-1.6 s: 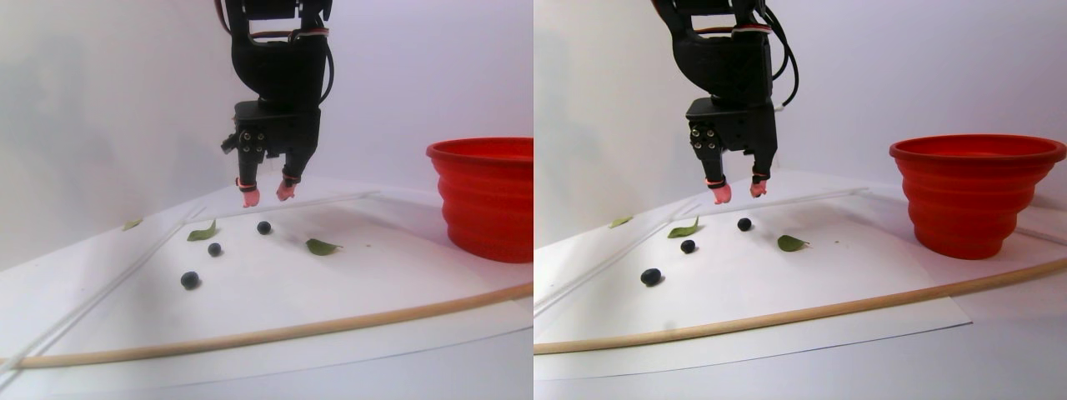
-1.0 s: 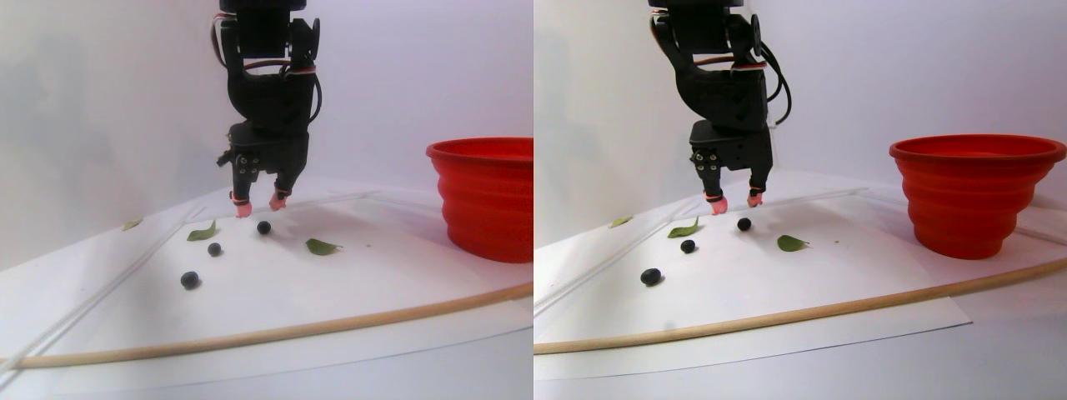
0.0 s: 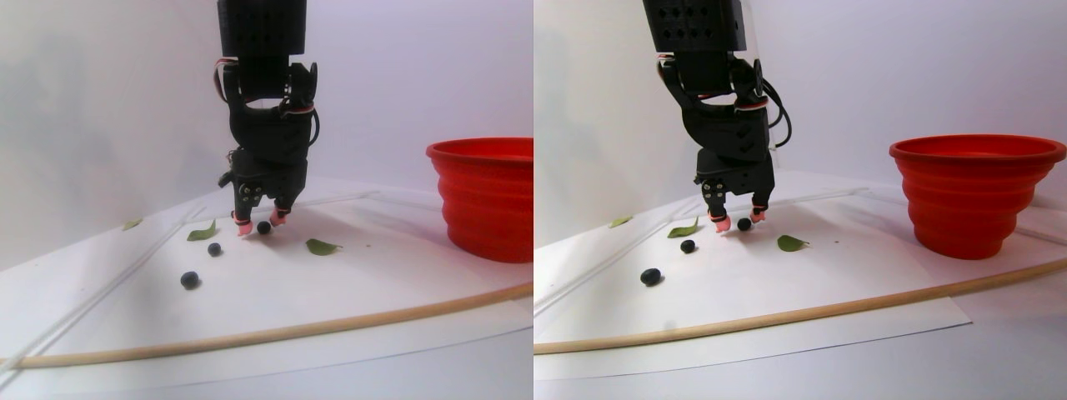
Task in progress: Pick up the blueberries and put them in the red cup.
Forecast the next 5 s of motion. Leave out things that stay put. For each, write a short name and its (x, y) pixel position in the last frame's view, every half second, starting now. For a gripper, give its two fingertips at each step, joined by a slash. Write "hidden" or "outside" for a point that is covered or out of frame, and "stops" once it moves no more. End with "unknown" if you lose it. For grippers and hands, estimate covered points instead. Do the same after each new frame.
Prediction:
blueberry: (263, 227) (266, 228) (269, 229) (272, 230) (282, 218) (298, 202) (315, 180) (344, 160) (373, 140) (397, 123) hidden
black gripper with pink fingertips: (245, 235)/(278, 225) (250, 235)/(280, 226) (255, 235)/(282, 227) (260, 235)/(283, 228) (270, 223)/(293, 217) (285, 208)/(310, 198) (302, 185)/(328, 178) (329, 165)/(359, 157) (357, 146)/(389, 135) (384, 129)/(420, 117) (414, 124)/(455, 108)

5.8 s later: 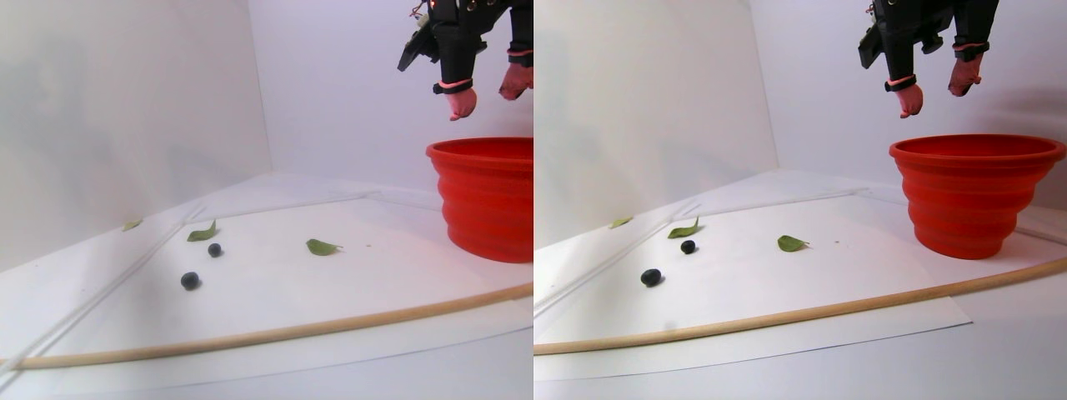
black gripper with pink fingertips: (462, 115)/(510, 95) (407, 118)/(452, 102) (351, 120)/(393, 109) (303, 127)/(343, 119) (265, 140)/(305, 134) (227, 153)/(267, 149) (208, 171)/(247, 167) (201, 193)/(240, 188) (194, 215)/(233, 208) (190, 230)/(228, 222) (188, 239)/(225, 229)

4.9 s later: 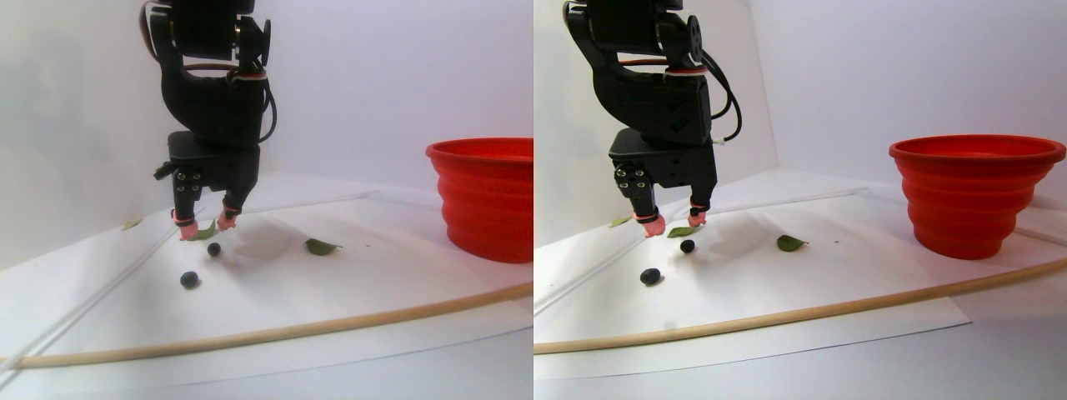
blueberry: (215, 250) (215, 250) (215, 250) (215, 250) (215, 250) (217, 249) (221, 245) (236, 230) (256, 211) (278, 192) (301, 174)
black gripper with pink fingertips: (188, 238)/(225, 228) (189, 246)/(225, 235) (192, 254)/(227, 242) (196, 260)/(231, 247) (200, 261)/(231, 249) (204, 259)/(231, 248) (209, 254)/(234, 244) (222, 238)/(249, 228) (241, 219)/(269, 210) (263, 200)/(292, 191) (286, 181)/(314, 172)

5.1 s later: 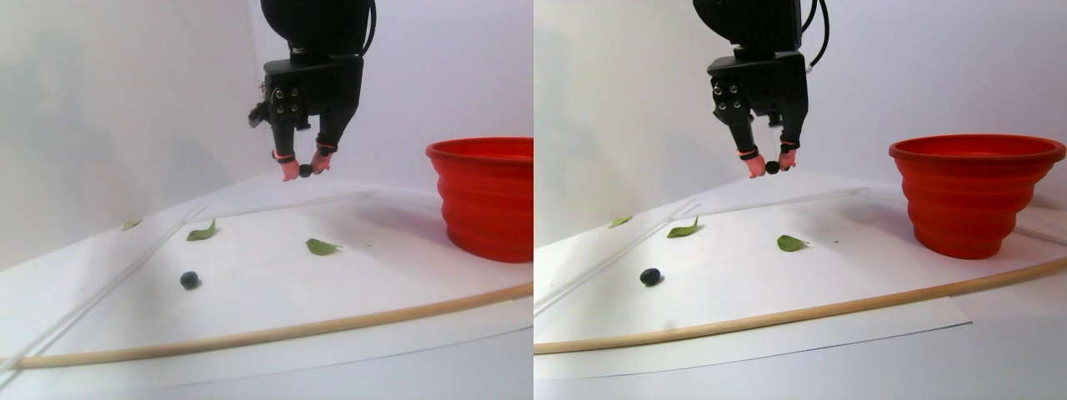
blueberry: (305, 170) (335, 151) (369, 129) (410, 118) (445, 109) (478, 115) hidden hidden hidden hidden hidden
black gripper with pink fingertips: (290, 177)/(318, 168) (319, 159)/(349, 149) (351, 138)/(385, 127) (391, 127)/(428, 115) (424, 119)/(464, 104) (457, 127)/(497, 112) (453, 130)/(504, 115) (409, 127)/(456, 114) (365, 124)/(409, 113) (322, 123)/(364, 114) (282, 130)/(323, 123)

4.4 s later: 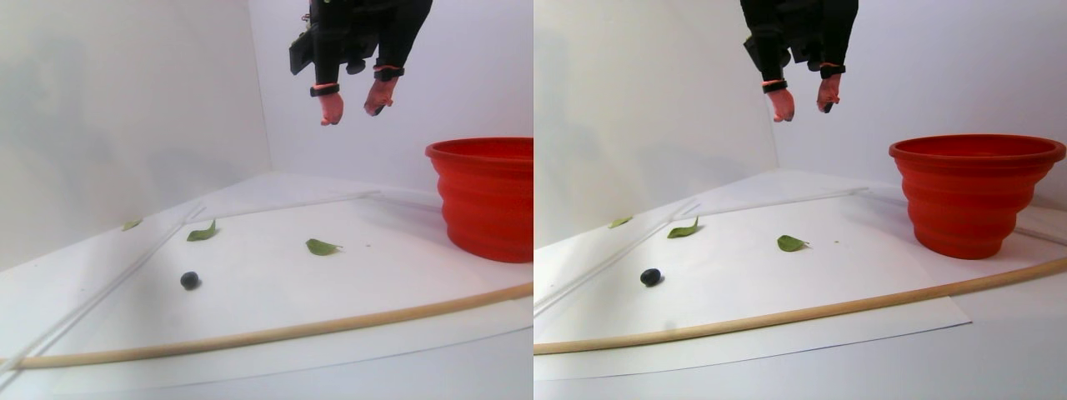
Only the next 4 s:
black gripper with pink fingertips: (330, 122)/(372, 112) (290, 129)/(331, 121) (253, 139)/(296, 133) (217, 150)/(262, 146) (191, 173)/(238, 169) (173, 198)/(221, 193) (161, 231)/(207, 221) (165, 252)/(209, 239) (163, 263)/(206, 249)

